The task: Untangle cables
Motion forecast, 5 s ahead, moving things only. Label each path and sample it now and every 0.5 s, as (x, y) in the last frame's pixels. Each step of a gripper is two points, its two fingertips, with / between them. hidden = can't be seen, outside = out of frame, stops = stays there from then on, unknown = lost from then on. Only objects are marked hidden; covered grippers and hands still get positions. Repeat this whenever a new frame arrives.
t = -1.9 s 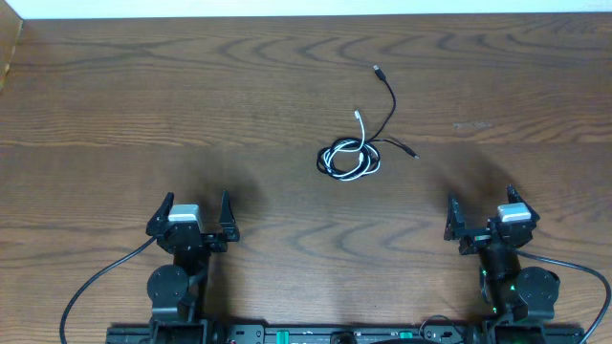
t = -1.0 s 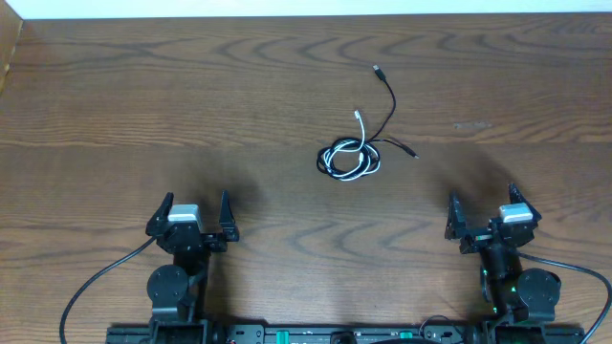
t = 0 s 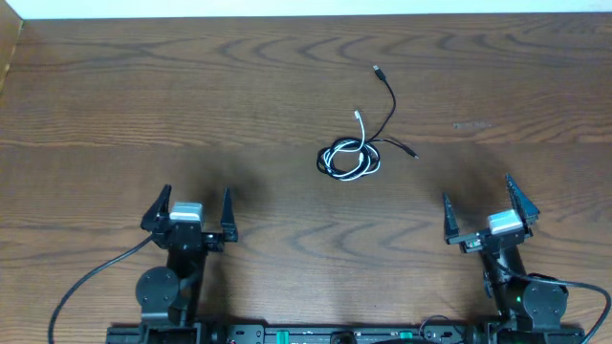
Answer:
black cable: (361, 145) (361, 145) (361, 145) (361, 145) (361, 145) (361, 146) (362, 146) (360, 143) (342, 125) (334, 119) (341, 131)
white cable: (354, 155) (354, 155) (354, 155) (354, 155) (354, 155) (354, 155) (355, 155) (352, 151) (342, 128) (338, 124) (342, 137)
robot's left gripper: (172, 186)/(227, 190) (173, 145)/(228, 153) (187, 140)/(234, 128) (231, 132)/(271, 121) (313, 127)/(342, 133) (333, 145)/(349, 151) (333, 146)/(342, 150) (334, 150)/(335, 150) (322, 106)/(323, 106) (325, 109)/(326, 109) (333, 114)/(334, 114)
robot's right gripper: (445, 193)/(502, 177) (456, 165)/(518, 145) (441, 100)/(488, 96) (417, 106)/(453, 111) (415, 106)/(446, 110) (415, 110)/(446, 114) (415, 109)/(449, 115) (415, 110)/(449, 116) (396, 115)/(428, 122) (352, 122)/(374, 131) (339, 139)/(357, 148)

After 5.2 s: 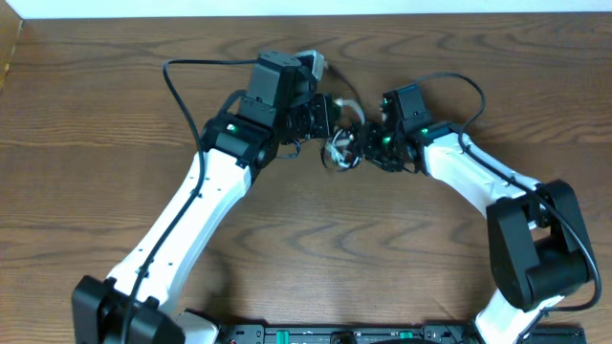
black cable: (343, 136) (344, 140) (344, 141) (342, 141) (337, 139) (330, 135) (332, 131) (342, 136) (343, 142) stops
white cable: (343, 142) (339, 148) (338, 150) (334, 151) (331, 149) (332, 144) (331, 140) (336, 146) (335, 151) stops
robot's left gripper: (336, 109)/(338, 109) (319, 108)/(320, 107) (317, 126)/(334, 131) (302, 138)/(319, 143) (320, 144)/(322, 144) (327, 118)/(329, 118) (328, 114)/(330, 114) (315, 93)/(317, 93) (310, 115)/(311, 115) (309, 158)/(325, 155) (299, 176)/(312, 173)
robot's right gripper: (352, 147)/(369, 157) (368, 145)/(386, 153) (384, 133)/(406, 143) (385, 133)/(408, 143) (382, 129)/(404, 137) (349, 127)/(369, 131) (338, 139)/(360, 148) (352, 149)/(371, 158) (353, 142)/(370, 148) (372, 135)/(391, 145) (371, 135)/(391, 146)

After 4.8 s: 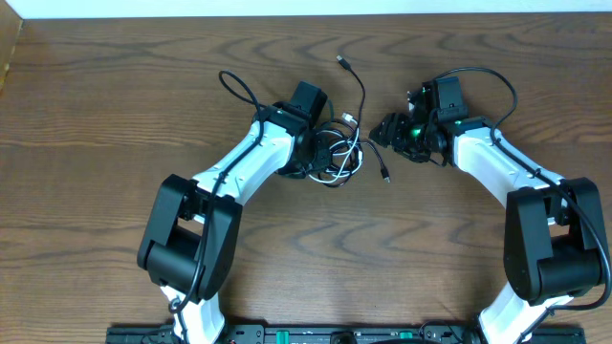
black cable: (344, 142) (344, 142) (344, 142) (331, 145) (308, 152) (303, 157) (302, 160) (337, 152) (377, 141) (384, 139) (384, 139)
white cable: (338, 153) (338, 152) (338, 151) (325, 151) (304, 151) (297, 149) (296, 148) (329, 140) (379, 161) (389, 167) (389, 167)
robot's left gripper: (309, 169)/(320, 167) (294, 175)/(311, 172) (305, 169)/(307, 168) (314, 118)/(316, 118) (310, 79)/(312, 78) (288, 57)/(289, 57) (286, 57)/(287, 57) (282, 82)/(283, 81) (292, 130)/(304, 128) (327, 113)/(352, 114) (358, 139)/(381, 142)
robot's right gripper: (371, 135)/(391, 146) (371, 135)/(392, 146) (365, 138)/(386, 147) (345, 134)/(365, 140) (328, 138)/(348, 142) (313, 154)/(329, 148) (305, 171)/(314, 158) (335, 142)/(335, 142) (399, 108)/(399, 108) (426, 117)/(442, 123) (429, 120)/(448, 128)

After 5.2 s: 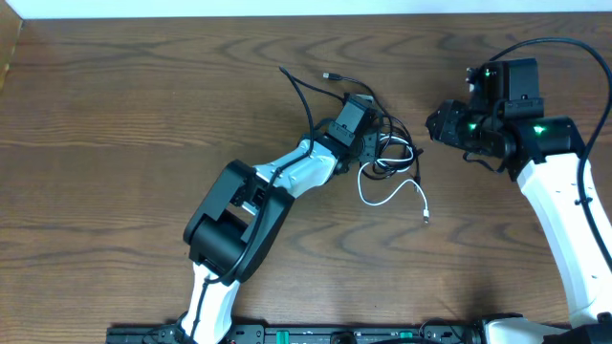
black cable: (384, 139) (381, 143) (366, 153) (353, 142) (347, 141) (356, 130) (353, 147) (353, 147) (348, 146) (354, 135) (372, 121)
white cable: (389, 167) (385, 170) (373, 179) (353, 166) (345, 167) (346, 152) (332, 149) (333, 149) (331, 150) (343, 146) (367, 140)
robot's left gripper: (354, 137)/(376, 140) (359, 139)/(366, 140) (362, 133)/(364, 133) (351, 114)/(353, 115) (352, 115)/(353, 115) (333, 105)/(334, 105) (288, 104)/(290, 104) (300, 115)/(302, 114) (300, 116)/(302, 115) (323, 149)/(328, 151) (353, 158)/(364, 167)
robot's right gripper: (429, 121)/(449, 128) (427, 122)/(452, 130) (425, 121)/(452, 129) (381, 122)/(402, 123) (341, 129)/(360, 123) (356, 130)/(369, 132) (370, 140)/(370, 140) (368, 141)/(379, 143) (363, 152)/(363, 152) (385, 125)/(385, 125) (384, 126)/(384, 126)

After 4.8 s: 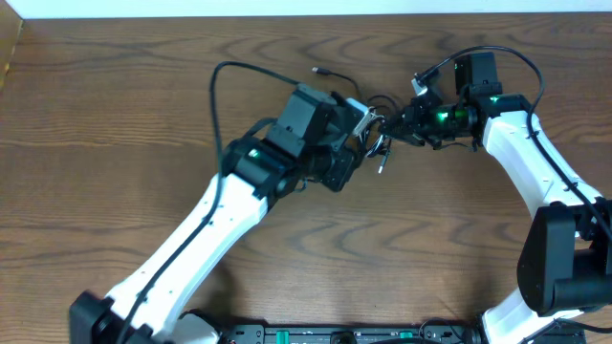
black cable: (369, 120) (377, 121) (375, 123) (374, 124) (370, 134) (360, 136) (348, 135) (341, 130) (355, 113) (371, 101) (358, 118)
white cable: (363, 140) (373, 140) (374, 142) (376, 145) (357, 152) (347, 152) (341, 151) (337, 145) (346, 127) (358, 101) (354, 115)
robot's left gripper: (347, 154)/(359, 162) (365, 149)/(375, 160) (374, 150)/(383, 160) (387, 164)/(388, 165) (362, 137)/(364, 138) (362, 122)/(363, 123) (347, 111)/(349, 111) (347, 110)/(349, 110) (354, 97)/(356, 97) (383, 65)/(384, 65) (367, 62)/(368, 62)
robot's right gripper: (381, 130)/(381, 130) (389, 121)/(389, 121) (388, 121)/(388, 121) (389, 121)/(389, 121) (413, 126)/(413, 126) (413, 128)/(429, 136) (410, 113)/(418, 115) (372, 110)/(376, 111) (343, 124)/(344, 124) (352, 114)/(352, 114) (370, 112)/(374, 113)

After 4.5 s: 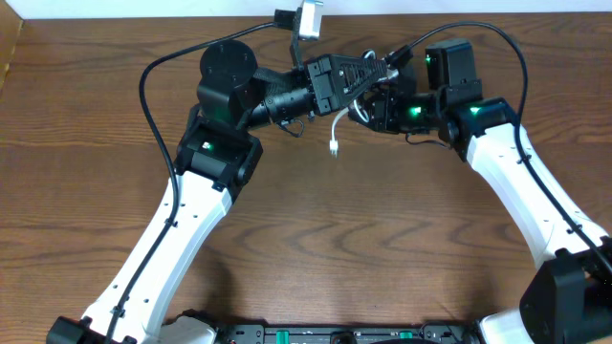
black cable: (371, 101) (358, 118) (345, 136) (335, 141) (338, 142) (348, 135) (342, 130) (335, 150) (339, 172) (335, 174) (337, 158)
white cable: (358, 101) (354, 115) (350, 128) (343, 135) (345, 134) (351, 126) (351, 131) (344, 156) (343, 183) (340, 189) (342, 173)
robot's left gripper: (383, 65)/(384, 65) (367, 62)/(368, 62) (354, 80)/(355, 80) (357, 92)/(358, 92) (358, 93)/(359, 93) (357, 94)/(358, 94) (285, 64)/(285, 63) (244, 110)/(246, 109) (223, 131)/(246, 119) (285, 143)/(306, 142) (303, 139)/(323, 144)
robot's right gripper: (352, 114)/(352, 114) (370, 112)/(374, 113) (393, 102)/(402, 102) (370, 121)/(374, 108) (347, 143)/(346, 122) (362, 118)/(362, 118) (404, 143)/(404, 143) (393, 183)/(393, 183) (374, 185)/(374, 185) (358, 180)/(358, 180) (346, 150)/(346, 150)

